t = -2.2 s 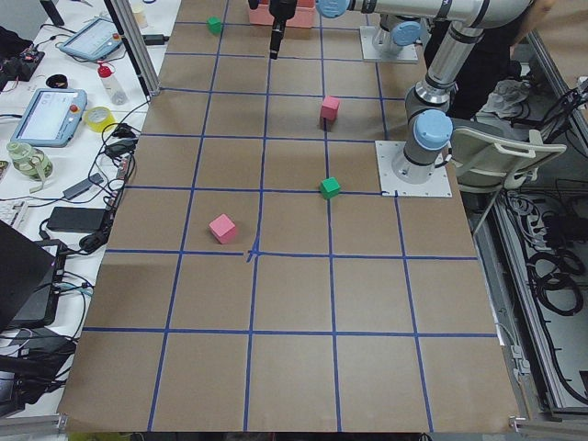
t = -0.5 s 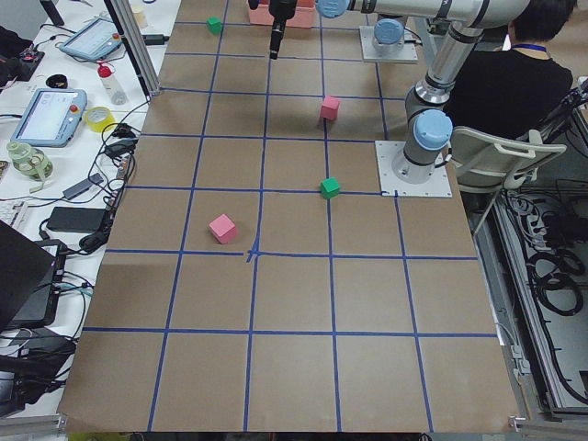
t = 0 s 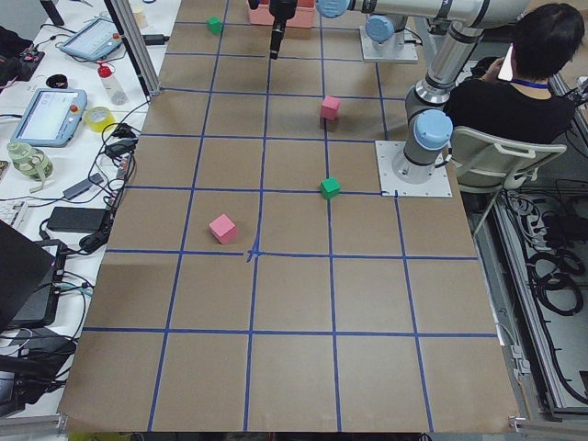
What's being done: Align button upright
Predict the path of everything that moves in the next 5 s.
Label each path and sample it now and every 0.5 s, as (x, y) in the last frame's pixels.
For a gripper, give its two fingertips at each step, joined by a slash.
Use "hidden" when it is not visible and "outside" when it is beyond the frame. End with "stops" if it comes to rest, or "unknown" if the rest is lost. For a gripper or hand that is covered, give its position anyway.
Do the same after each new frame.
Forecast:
robot's right gripper: outside (279, 1)/outside (280, 5)/outside (278, 7)/outside (277, 11)/(279, 0) (277, 13)/(279, 3) (278, 15)/(281, 6) (280, 14)/(281, 10) (277, 9)/(278, 5) outside outside

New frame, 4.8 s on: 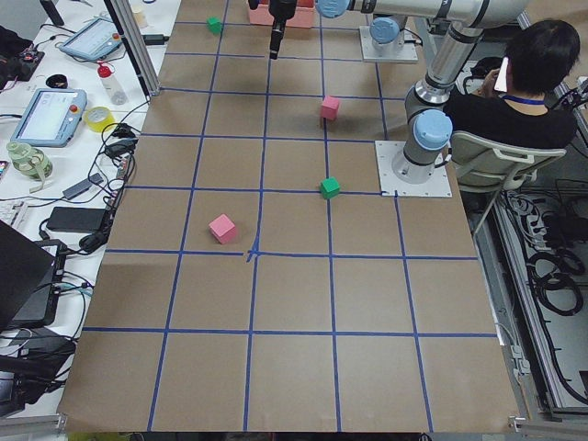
yellow-capped push button: hidden hidden (260, 40) (264, 62) (267, 82) (270, 87) (272, 92) stops
robot's right gripper: outside (258, 5)/outside (259, 45)/(260, 39) (265, 80)/(266, 74) (268, 93)/(268, 87) (271, 96)/(271, 90) (272, 98)/(272, 92) (273, 97)/(272, 85) (270, 72)/(269, 59) (271, 13)/(270, 1) outside

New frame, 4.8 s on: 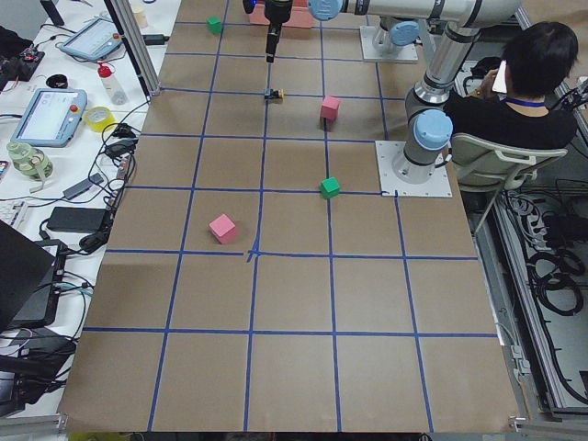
yellow-capped push button: (274, 95) (274, 95) (274, 95) (274, 95) (274, 95) (274, 95) (274, 95) (274, 95) (267, 88) (259, 81) hidden
robot's left gripper: (269, 63)/(273, 46) (274, 74)/(278, 57) (271, 80)/(275, 63) (276, 89)/(277, 72) (276, 92)/(276, 76) (274, 99)/(275, 83) (276, 101)/(277, 86) (277, 99)/(278, 91) (269, 90)/(269, 84) (264, 80)/(263, 73) (270, 73)/(264, 67)

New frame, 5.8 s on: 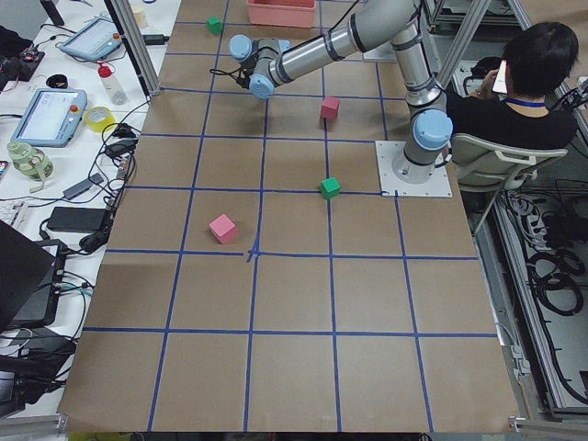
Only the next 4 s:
robot's left gripper: (273, 79)/(266, 76) (275, 82)/(265, 77) (270, 79)/(256, 71) (271, 55)/(257, 40) (285, 47)/(278, 25) (285, 53)/(287, 34) (289, 53)/(291, 34) (284, 57)/(288, 37) (283, 59)/(286, 40)

